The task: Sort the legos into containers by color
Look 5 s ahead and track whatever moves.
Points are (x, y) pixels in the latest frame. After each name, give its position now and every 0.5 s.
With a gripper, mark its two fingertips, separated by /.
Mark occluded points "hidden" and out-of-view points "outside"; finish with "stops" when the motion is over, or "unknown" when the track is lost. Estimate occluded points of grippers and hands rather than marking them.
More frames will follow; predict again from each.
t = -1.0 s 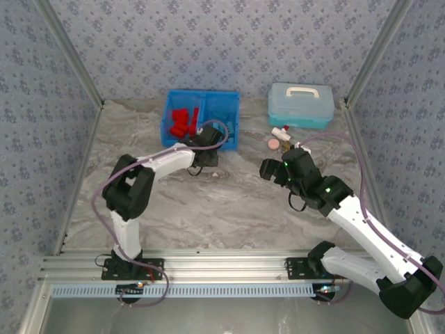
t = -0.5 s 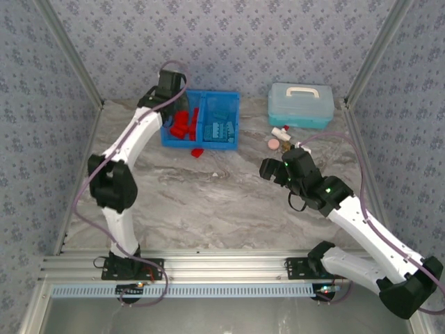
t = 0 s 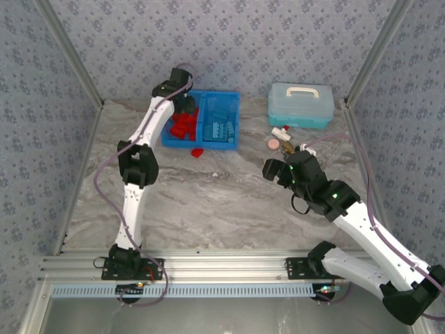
small red lego brick: (197, 152) (197, 152) (197, 152) hidden hidden hidden (196, 138) (186, 99) (184, 113) stops
robot's left gripper: (178, 108)/(189, 107) (173, 122)/(187, 121) (180, 157)/(196, 160) (186, 155)/(204, 159) (191, 153)/(203, 156) (194, 156)/(201, 158) (189, 146)/(196, 147) (180, 102)/(188, 103) (180, 98)/(192, 99) (151, 111)/(170, 110) (131, 169)/(157, 167)
robot's right gripper: (269, 166)/(294, 174) (266, 167)/(291, 175) (263, 165)/(289, 173) (262, 164)/(288, 172) (262, 165)/(288, 173) (262, 165)/(287, 173) (262, 165)/(287, 173) (262, 166)/(288, 174) (267, 167)/(292, 175) (288, 159)/(315, 166) (304, 162)/(328, 167)

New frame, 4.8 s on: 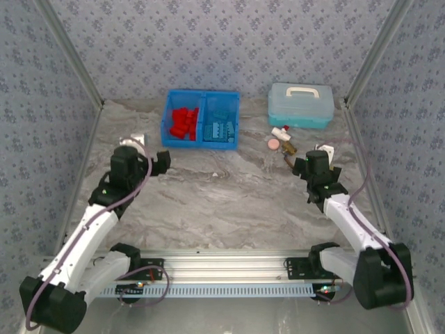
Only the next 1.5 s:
robot's left gripper: (138, 153)/(164, 152) (123, 177)/(149, 174) (125, 164)/(149, 162) (124, 164)/(147, 160)
robot's right gripper: (303, 162)/(329, 168) (302, 164)/(326, 168) (296, 160)/(320, 162) (296, 160)/(320, 161)

